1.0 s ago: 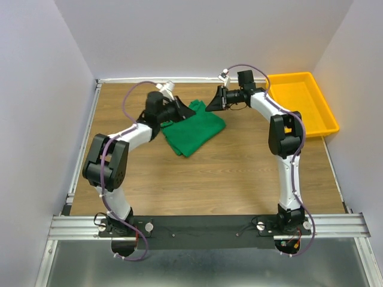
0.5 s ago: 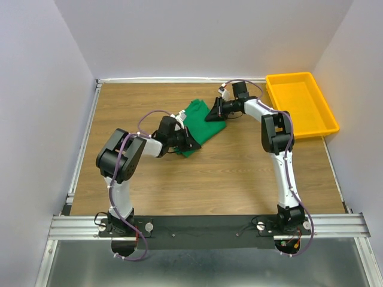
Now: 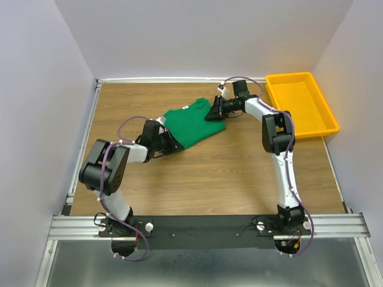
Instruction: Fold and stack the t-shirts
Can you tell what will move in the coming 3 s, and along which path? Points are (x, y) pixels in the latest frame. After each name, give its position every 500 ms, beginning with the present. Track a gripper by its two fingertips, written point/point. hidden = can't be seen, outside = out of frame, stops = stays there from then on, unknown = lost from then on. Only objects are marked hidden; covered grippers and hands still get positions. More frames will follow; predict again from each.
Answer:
folded green t-shirt: (193, 124) (193, 124) (193, 124) (189, 124) (158, 117) (132, 109) (130, 109)
robot's left gripper: (184, 147)/(184, 147) (165, 138)/(170, 134) (172, 140)/(179, 136) (176, 137)/(176, 137) (134, 119)/(134, 119) (110, 116)/(110, 116) (90, 113)/(100, 108)
robot's right gripper: (205, 119)/(207, 120) (216, 106)/(224, 102) (222, 127)/(231, 123) (222, 128)/(232, 124) (225, 126)/(234, 123) stops

